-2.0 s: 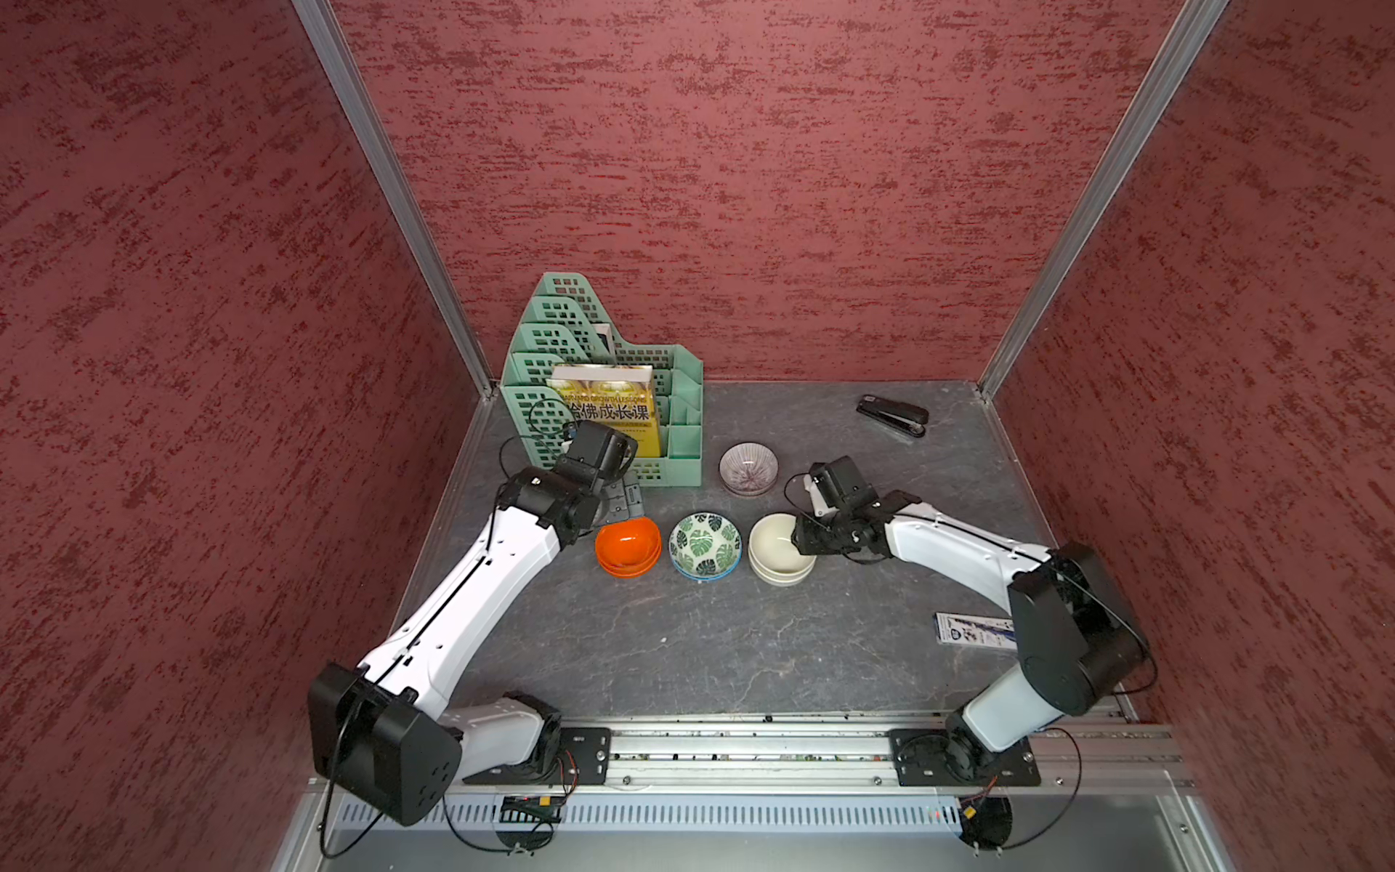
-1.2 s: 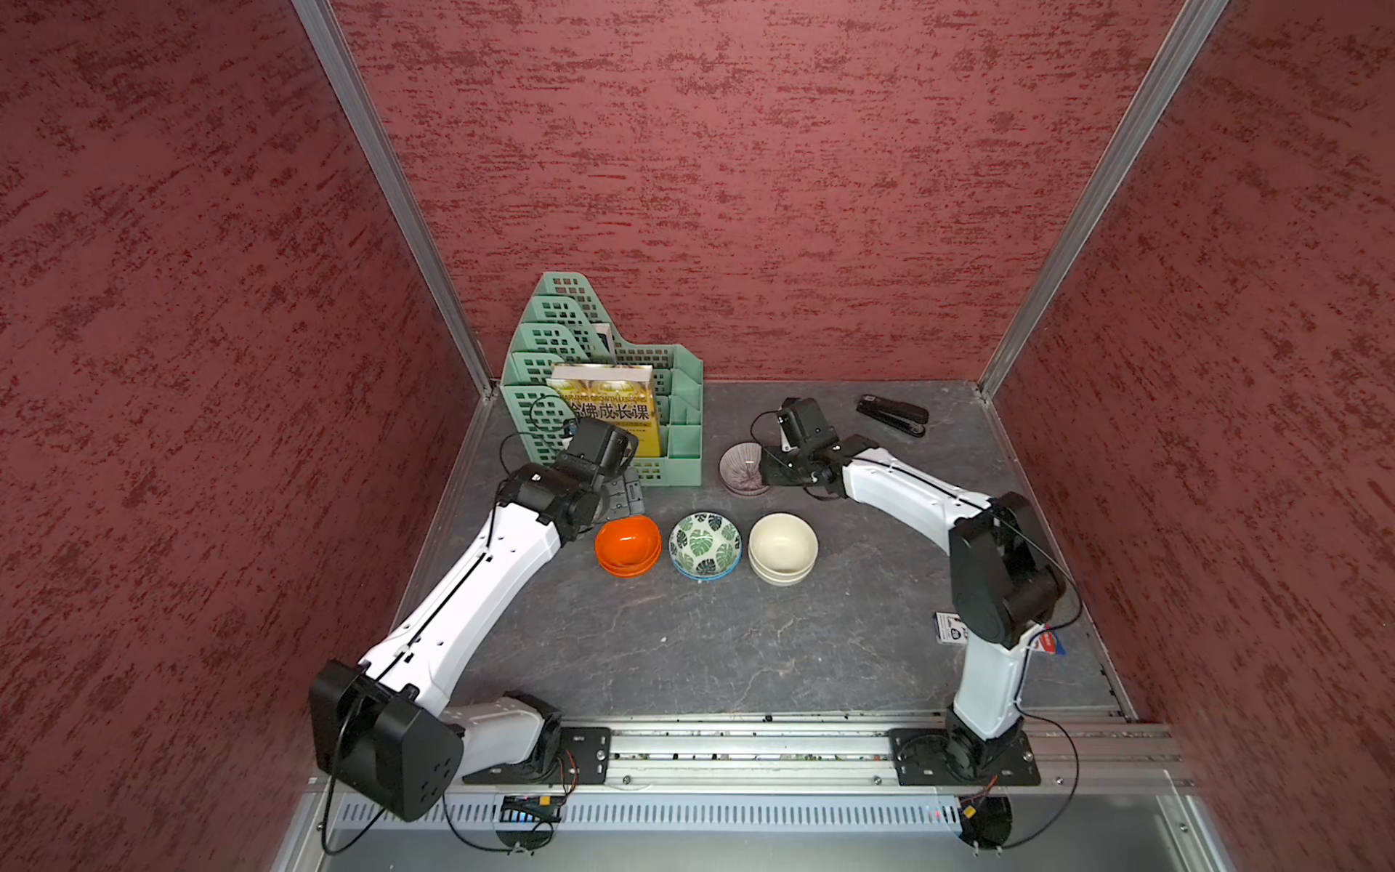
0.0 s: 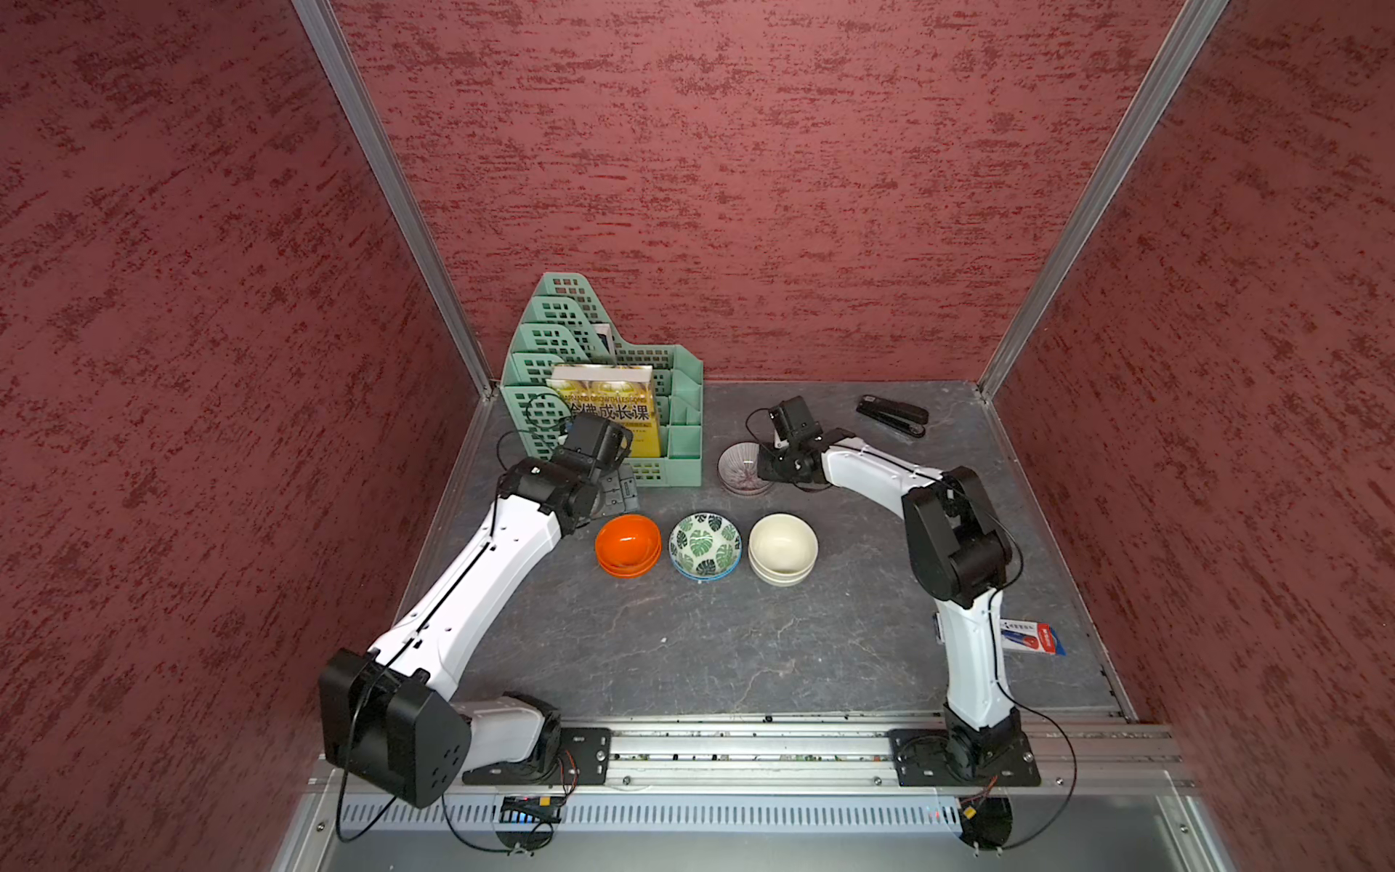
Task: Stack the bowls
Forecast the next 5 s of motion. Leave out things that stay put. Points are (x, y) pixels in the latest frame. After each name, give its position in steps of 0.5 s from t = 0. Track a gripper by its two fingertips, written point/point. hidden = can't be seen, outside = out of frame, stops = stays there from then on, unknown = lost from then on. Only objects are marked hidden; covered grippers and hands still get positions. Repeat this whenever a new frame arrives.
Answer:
pink patterned bowl: (748, 467) (790, 477) (846, 504) (859, 538) (854, 538) (854, 538) (854, 538) (854, 538) (851, 535) (857, 547) (857, 547)
robot's right gripper: (766, 466)/(775, 467) (802, 471)/(810, 473) (885, 519)/(893, 522) (877, 545)/(885, 548) (872, 545)/(880, 549) (868, 540)/(882, 546) (873, 528)/(894, 536) (867, 535)/(885, 542) (869, 538)/(878, 541) (875, 554)/(884, 557) (878, 554)/(886, 557)

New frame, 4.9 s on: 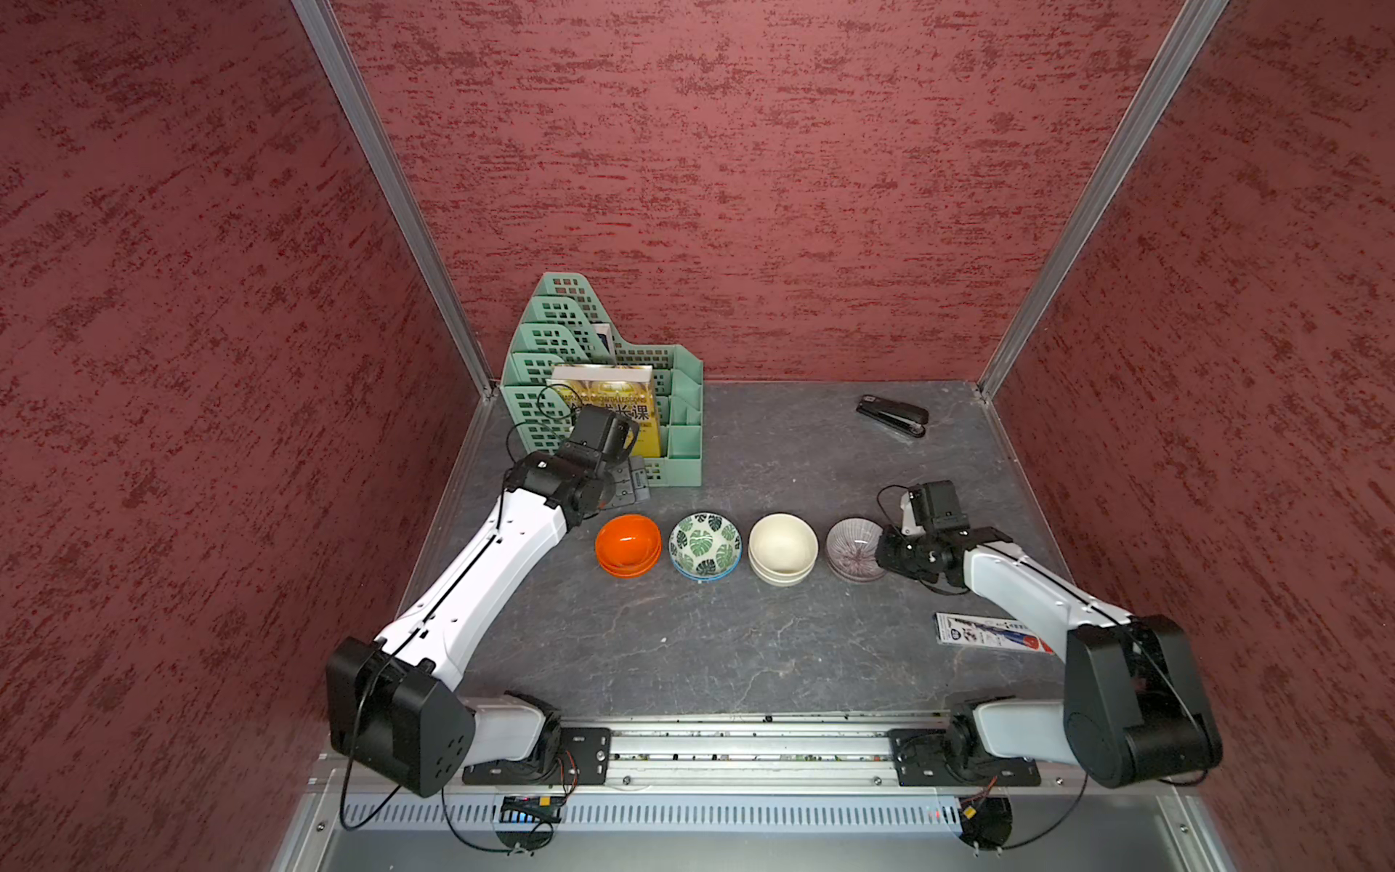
robot's left gripper: (579, 492)/(636, 481) (580, 492)/(636, 481) (580, 493)/(636, 482) (646, 501)/(701, 501) (660, 504)/(715, 507) (654, 499)/(709, 500) (650, 500)/(705, 501) (648, 500)/(703, 501) (619, 498)/(674, 493) (590, 543)/(645, 533) (588, 585)/(633, 571)
robot's right gripper: (877, 554)/(886, 557) (876, 553)/(889, 558) (876, 539)/(902, 549) (850, 520)/(870, 524) (865, 520)/(880, 523) (893, 542)/(901, 544) (891, 543)/(898, 546) (891, 544)/(897, 546) (873, 511)/(889, 515) (800, 502)/(817, 500) (777, 496)/(794, 494)

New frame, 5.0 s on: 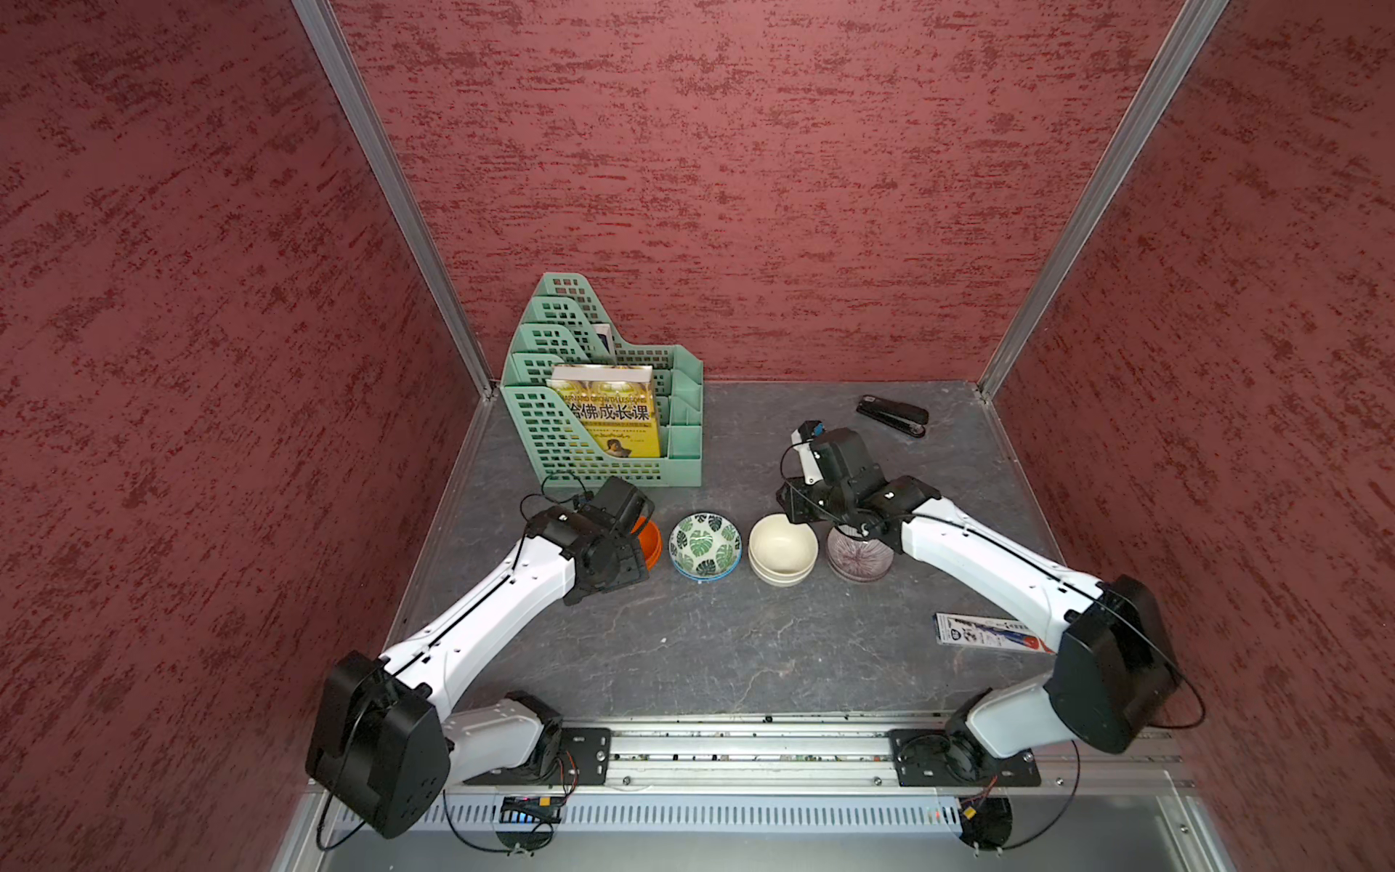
robot's left gripper: (588, 585)/(633, 571) (590, 586)/(628, 571) (594, 585)/(632, 571) (594, 589)/(631, 575) (594, 583)/(631, 569) (596, 581)/(633, 567) (594, 586)/(631, 572) (589, 569)/(626, 553) (567, 546)/(601, 525) stops
robot's right gripper: (777, 496)/(794, 494) (776, 497)/(793, 495) (776, 497)/(793, 495) (776, 497)/(793, 495) (776, 496)/(792, 493) (776, 498)/(792, 495) (776, 497)/(793, 495) (776, 497)/(792, 495) (675, 504)/(686, 499) (651, 514)/(659, 510) (648, 520)/(656, 517)

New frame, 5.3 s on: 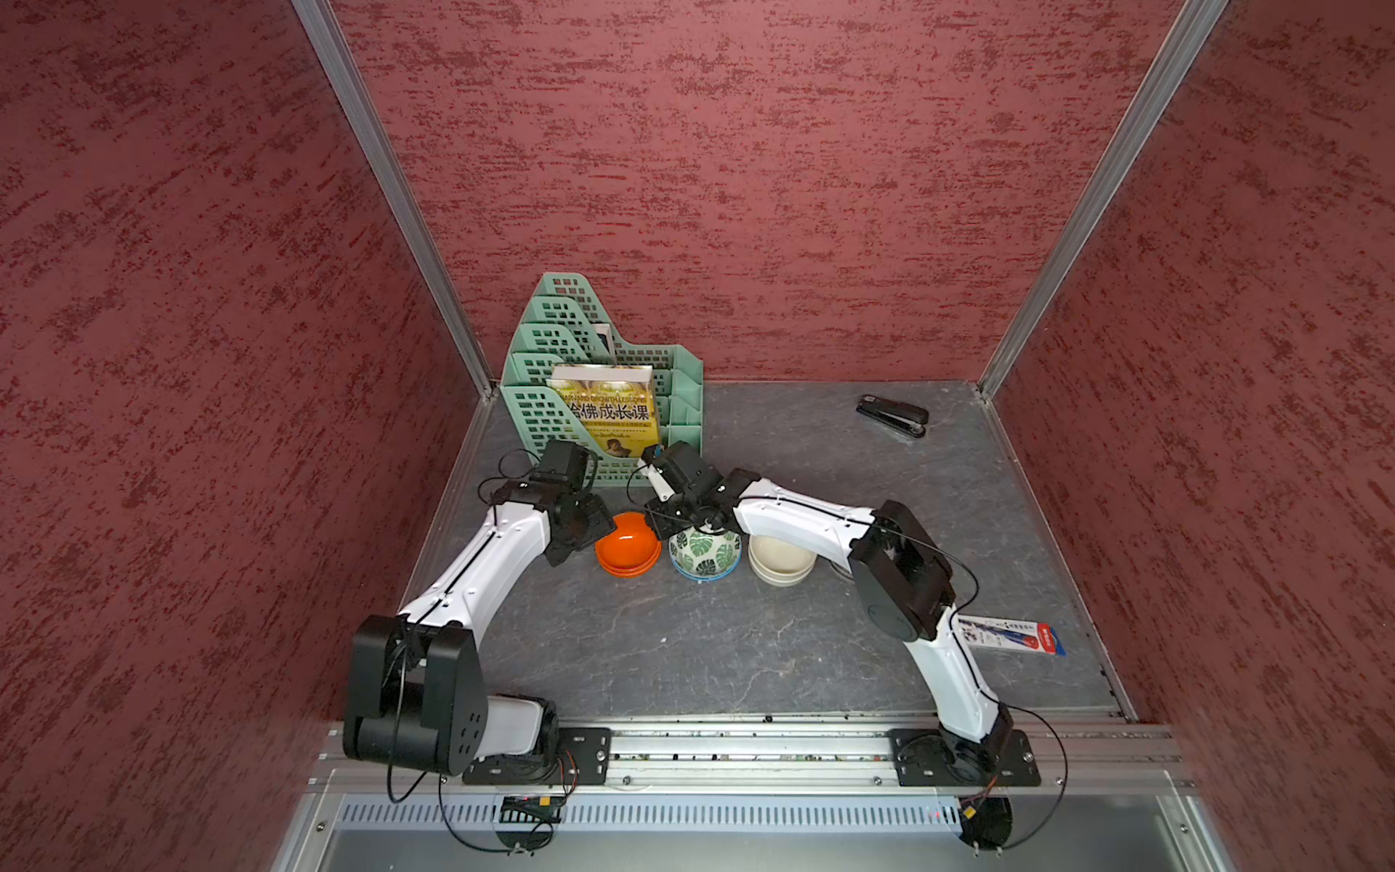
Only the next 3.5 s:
robot's left gripper: (572, 546)/(605, 526) (565, 542)/(608, 519) (550, 491)/(604, 475) (530, 500)/(583, 489) (540, 490)/(593, 483) (547, 491)/(597, 488) stops
robot's right gripper: (648, 519)/(655, 516) (646, 520)/(668, 510) (779, 454)/(827, 449) (899, 473)/(953, 478) (897, 480)/(949, 484) (888, 490)/(939, 491) stops

